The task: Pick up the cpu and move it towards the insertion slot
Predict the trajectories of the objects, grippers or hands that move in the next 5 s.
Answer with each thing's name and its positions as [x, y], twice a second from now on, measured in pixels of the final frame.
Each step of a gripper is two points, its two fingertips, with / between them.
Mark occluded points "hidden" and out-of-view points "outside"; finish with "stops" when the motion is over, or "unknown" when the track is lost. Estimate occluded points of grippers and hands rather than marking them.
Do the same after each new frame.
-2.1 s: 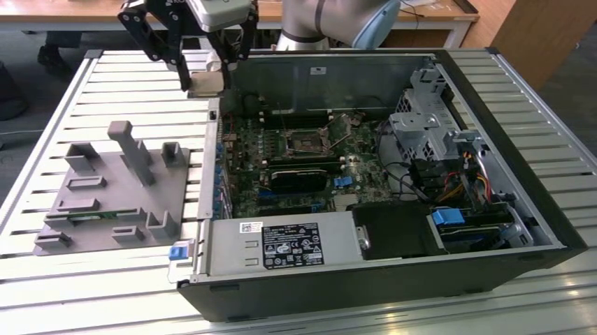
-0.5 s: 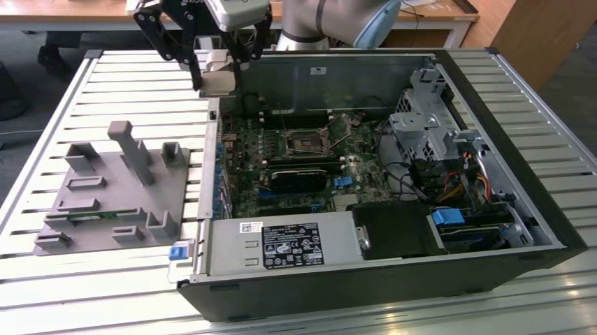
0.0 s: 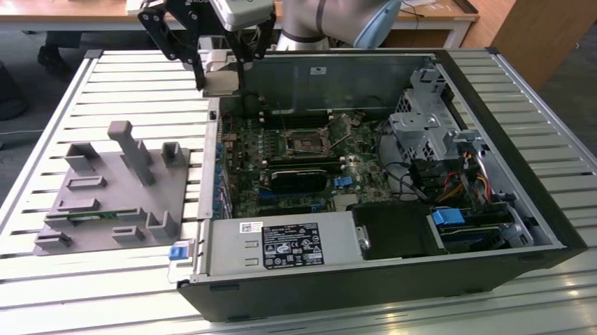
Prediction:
square silver CPU: [221, 84] [224, 83] [228, 82] [231, 82] [235, 81] [239, 81] [243, 80] [246, 80] [252, 79] [257, 78] [262, 77]
gripper: [240, 82]/[205, 83] [244, 82]/[208, 82] [247, 81]/[212, 82] [250, 81]/[215, 81] [253, 80]/[219, 81] [257, 80]/[222, 80] [260, 79]/[226, 79] [264, 79]/[230, 79] [271, 78]/[237, 78] [276, 77]/[242, 78] [279, 76]/[246, 76]

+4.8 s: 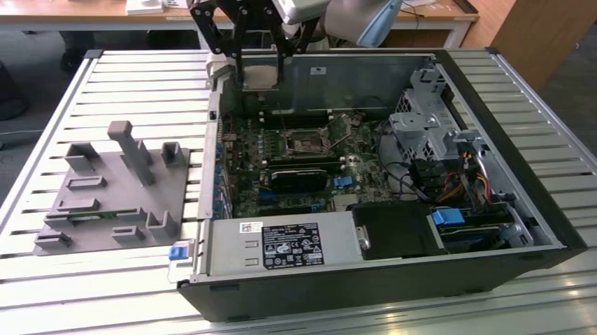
square silver CPU: [260, 77] [264, 76] [267, 74] [270, 72] [273, 70] [276, 68] [280, 66] [285, 64] [291, 63] [297, 62] [303, 60]
gripper: [278, 77]/[244, 77] [281, 75]/[248, 75] [284, 73]/[251, 73] [287, 71]/[254, 71] [290, 69]/[257, 69] [293, 67]/[261, 67] [297, 65]/[265, 66] [301, 64]/[269, 64] [307, 63]/[276, 63] [314, 62]/[283, 62] [319, 60]/[288, 60]

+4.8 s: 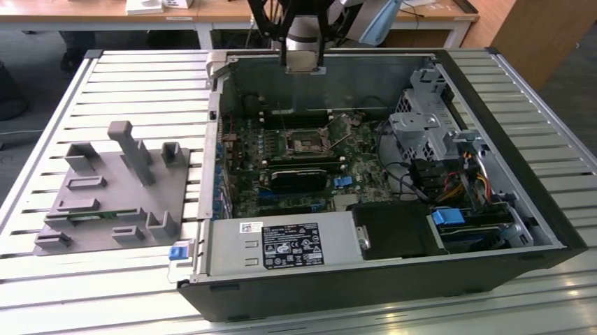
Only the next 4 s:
square silver CPU: [301, 61] [305, 59] [309, 57] [310, 54] [312, 52] stops
gripper: [317, 61]/[286, 61] [321, 58]/[291, 58] [324, 56]/[294, 56] [326, 54]/[296, 54] [327, 52]/[297, 52] stops

